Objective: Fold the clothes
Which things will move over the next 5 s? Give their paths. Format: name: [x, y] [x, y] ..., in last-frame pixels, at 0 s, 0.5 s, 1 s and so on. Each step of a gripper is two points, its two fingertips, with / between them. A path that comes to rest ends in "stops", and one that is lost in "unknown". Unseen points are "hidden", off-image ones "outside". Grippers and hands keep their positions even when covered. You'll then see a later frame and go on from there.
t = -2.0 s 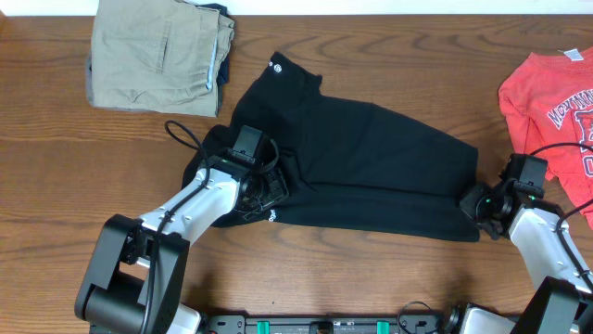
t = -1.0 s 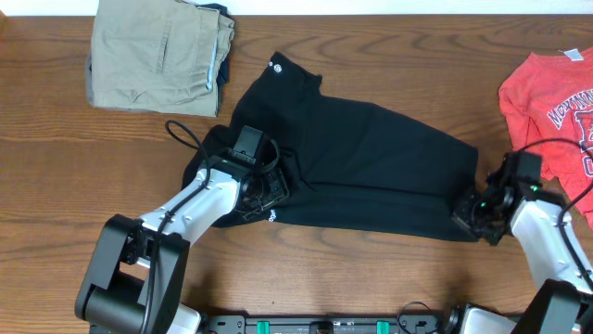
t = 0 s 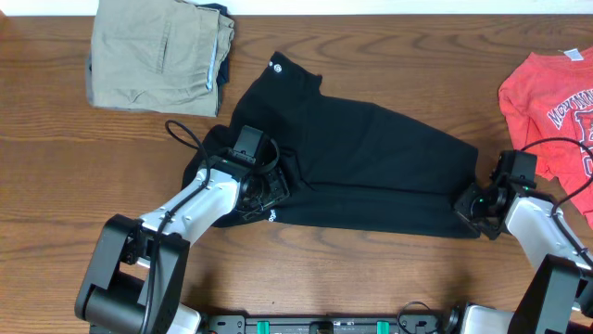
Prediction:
robot's left gripper: [261, 207]/[285, 195] [261, 207]/[285, 194] [261, 207]/[285, 194] [261, 207]/[285, 194] [262, 206]/[286, 193] [271, 198]/[297, 193] [303, 202]/[315, 201] [315, 189]/[319, 189] [307, 167]/[322, 165] [285, 173]/[310, 172] [253, 202]/[278, 197]
robot's right gripper: [462, 213]/[464, 214] [466, 204]/[468, 206] [472, 195]/[473, 196] [475, 178]/[478, 181] [459, 169]/[474, 181] [428, 201]/[446, 214] [432, 207]/[440, 213] [431, 214]/[437, 219] stops

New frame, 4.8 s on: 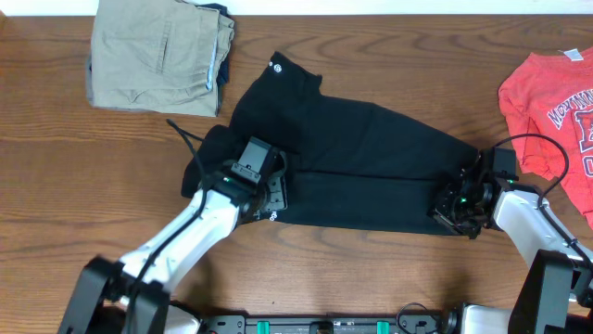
black t-shirt: [329, 167] [326, 168] [322, 181] [328, 192] [341, 198] [344, 199] [344, 199] [343, 199] [339, 200] [329, 201] [319, 203]
robot's left gripper: [257, 198]/[282, 194] [250, 202]/[273, 195] [236, 222]/[260, 213] [229, 248]/[256, 239] [221, 231]/[254, 222] [224, 229]/[256, 222] [243, 233]/[259, 229] [251, 239]/[259, 238] [244, 240]/[248, 238] [234, 241]/[238, 239] [227, 242]/[231, 240]
robot's right gripper: [431, 214]/[437, 218] [432, 217]/[432, 217] [434, 226]/[434, 226] [453, 251]/[453, 251] [485, 227]/[486, 228] [483, 220]/[507, 245] [484, 224]/[493, 234] [475, 233]/[480, 238] [471, 232]/[479, 241] [467, 226]/[485, 243] [469, 216]/[488, 234]

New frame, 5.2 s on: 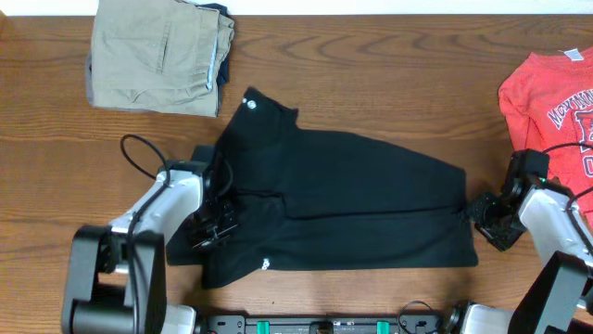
robot's left gripper: [219, 246]/[223, 244] [197, 233]/[222, 220] [211, 132]/[251, 121] [224, 98]/[265, 98] [226, 95]/[264, 98] [229, 102]/[266, 106] [246, 105]/[250, 106] stops
robot's right gripper: [468, 219]/[489, 238] [480, 182]/[513, 209] [464, 177]/[498, 201] [440, 176]/[476, 195] [435, 186]/[468, 203] [434, 188]/[466, 204] [440, 181]/[466, 195] [449, 121]/[483, 132] [436, 140]/[463, 148] [421, 151]/[441, 155] [419, 161]/[442, 167]

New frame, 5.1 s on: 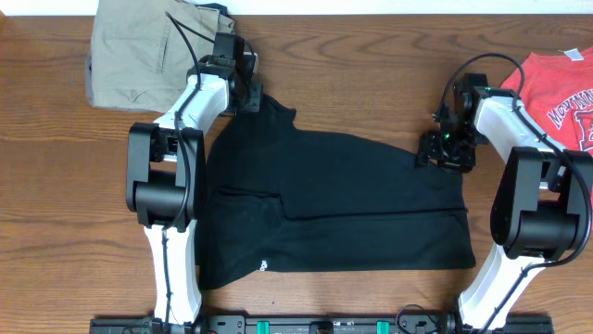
black t-shirt: [311, 205] [311, 205] [311, 206] [313, 206] [321, 211] [319, 221] [316, 229] [312, 232] stops
robot's left gripper: [248, 102]/[249, 102] [248, 102]/[249, 102] [243, 114]/[244, 114] [231, 112]/[232, 112] [208, 146]/[209, 146] [203, 177]/[204, 177] [197, 208]/[199, 208] [192, 212]/[193, 212] [195, 235]/[196, 235] [192, 245]/[193, 245] [177, 251]/[205, 244]
robot's right gripper: [418, 166]/[443, 171] [425, 164]/[435, 166] [433, 159]/[433, 159] [435, 160]/[435, 160] [453, 152]/[453, 152] [454, 172]/[454, 172] [454, 186]/[454, 186] [449, 209]/[449, 209] [448, 217]/[448, 217] [441, 219]/[441, 219] [424, 221]/[455, 233]

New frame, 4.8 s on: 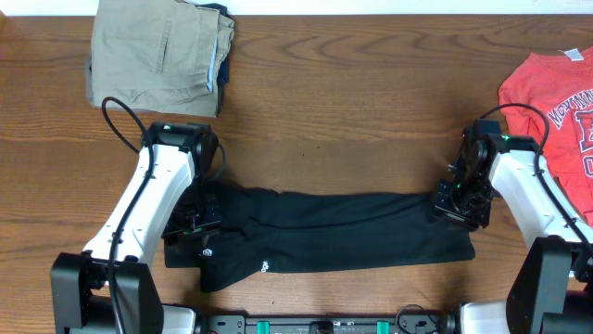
black t-shirt: [309, 234] [309, 234] [309, 234] [309, 234] [309, 234] [308, 233] [307, 228] [307, 213] stops
robot's left gripper: [179, 250]/[203, 245] [180, 243]/[208, 236] [236, 215]/[237, 215] [250, 226]/[251, 226] [236, 238]/[236, 238] [220, 237]/[221, 236] [220, 227]/[224, 224] [220, 184]/[224, 181] [193, 184]/[224, 168] [189, 187]/[226, 168] [188, 187]/[225, 168]
robot's right gripper: [431, 221]/[449, 228] [423, 217]/[456, 230] [419, 214]/[419, 214] [401, 213]/[401, 213] [412, 226]/[412, 226] [419, 227]/[419, 227] [438, 222]/[438, 222] [460, 184]/[461, 185] [480, 175]/[518, 204] [445, 205]/[477, 232] [446, 225]/[453, 231]

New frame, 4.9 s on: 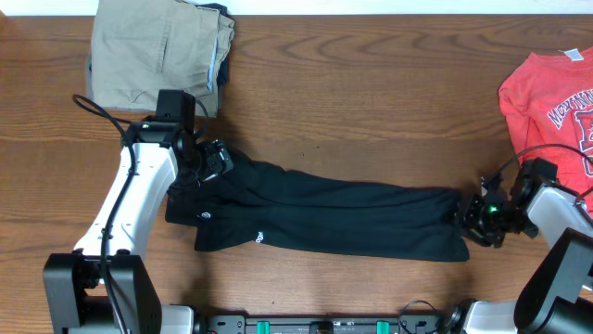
black t-shirt: [307, 213] [330, 210] [350, 207] [333, 207] [319, 205] [313, 206] [310, 206] [310, 206] [303, 206] [297, 207] [296, 208]
robot's right gripper: [445, 219]/[458, 230] [454, 226]/[454, 226] [499, 206]/[499, 206] [453, 187]/[453, 187] [408, 176]/[408, 176] [379, 186]/[379, 186] [351, 190]/[371, 195] [346, 190]/[378, 196] [348, 201]/[352, 201] [329, 211]/[332, 211] [368, 187]/[380, 188]

